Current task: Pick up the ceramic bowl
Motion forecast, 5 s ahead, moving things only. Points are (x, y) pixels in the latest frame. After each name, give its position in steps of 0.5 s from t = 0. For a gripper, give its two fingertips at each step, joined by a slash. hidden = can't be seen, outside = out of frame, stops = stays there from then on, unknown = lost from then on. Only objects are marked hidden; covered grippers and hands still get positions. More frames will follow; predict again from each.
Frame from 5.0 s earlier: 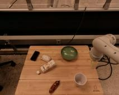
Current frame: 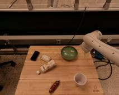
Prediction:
robot's right gripper: (85, 59)/(79, 48) (85, 58)/(79, 48) (85, 59)/(78, 48) (85, 59)/(78, 49) (84, 59)/(77, 49) (84, 59)/(77, 50) (84, 59)/(76, 50) (83, 59)/(75, 51) (82, 60)/(75, 51) (82, 60)/(74, 52) (82, 60)/(74, 52)

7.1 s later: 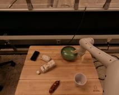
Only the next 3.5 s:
green ceramic bowl: (69, 53) (69, 53) (70, 53) (71, 52) (71, 51) (71, 50) (71, 49) (71, 48)
robot's right gripper: (81, 61)/(73, 54) (78, 60)/(74, 56) (76, 58)/(76, 58) (77, 56)/(76, 56) (77, 55)/(76, 55) (77, 54)/(76, 54) (77, 54)/(76, 53) (77, 53)/(76, 52)

